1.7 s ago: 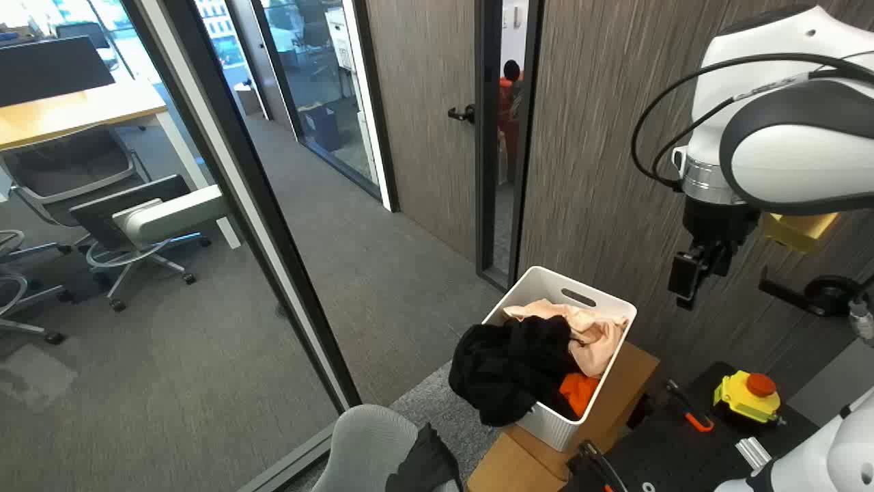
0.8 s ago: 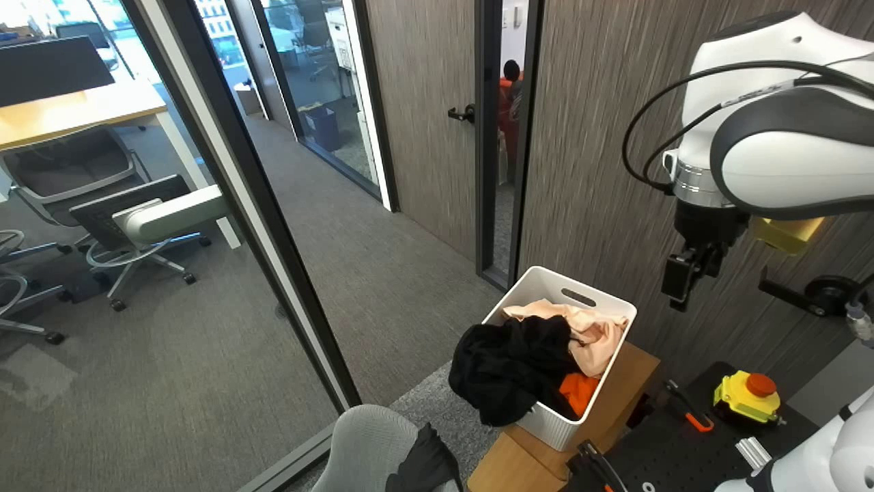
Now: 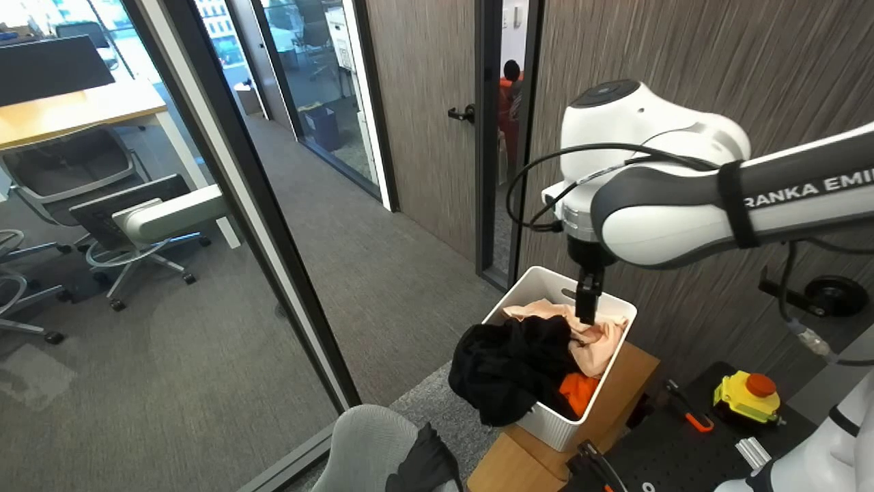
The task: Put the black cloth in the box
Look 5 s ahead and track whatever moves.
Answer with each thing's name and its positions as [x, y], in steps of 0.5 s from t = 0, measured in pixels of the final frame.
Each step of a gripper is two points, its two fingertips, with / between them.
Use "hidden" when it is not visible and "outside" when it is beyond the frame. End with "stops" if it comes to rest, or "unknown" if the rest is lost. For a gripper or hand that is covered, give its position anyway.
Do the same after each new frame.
gripper: [595, 280]/[588, 319] [531, 311]/[540, 351] [479, 362]/[500, 402] [442, 419]/[470, 458] [415, 467]/outside [400, 489]/outside [398, 471]/outside [398, 461]/outside [396, 461]/outside [399, 465]/[418, 491] [405, 474]/[411, 482]

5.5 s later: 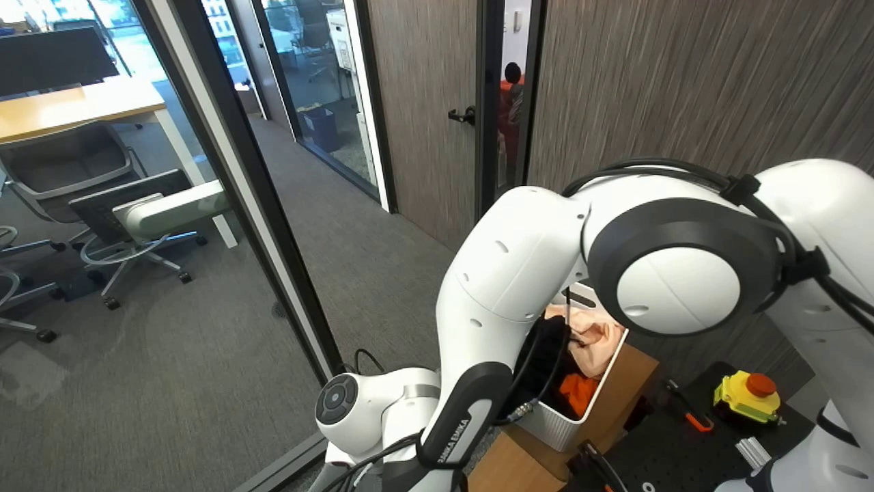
black cloth: hidden hidden [448, 370] [491, 326] [564, 251] [600, 264] [596, 282] [583, 300] [576, 310] [576, 313] [578, 317]
gripper: [408, 473]/[413, 480] [412, 449]/[417, 456] [439, 373]/[443, 379] [486, 291]/[488, 297] [559, 236]/[558, 241] [611, 240]/[609, 245] [588, 262]/[586, 266] [579, 285]/[576, 288] [577, 304]/[574, 307] [581, 305]/[578, 308] [585, 300]/[575, 310]

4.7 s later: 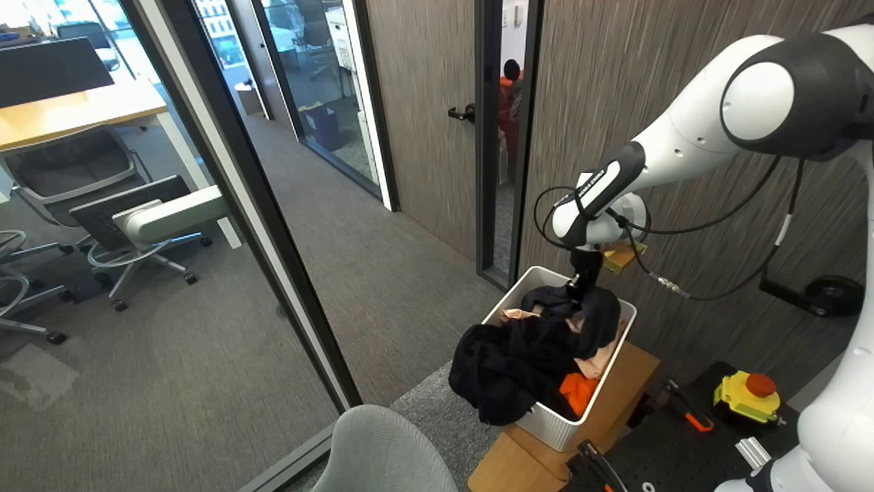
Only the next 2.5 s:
gripper: [583, 304]/[578, 309] [588, 292]/[573, 305] [607, 274]/[587, 292] [634, 257]/[610, 280] [662, 237]/[635, 262] [677, 226]/[649, 251]

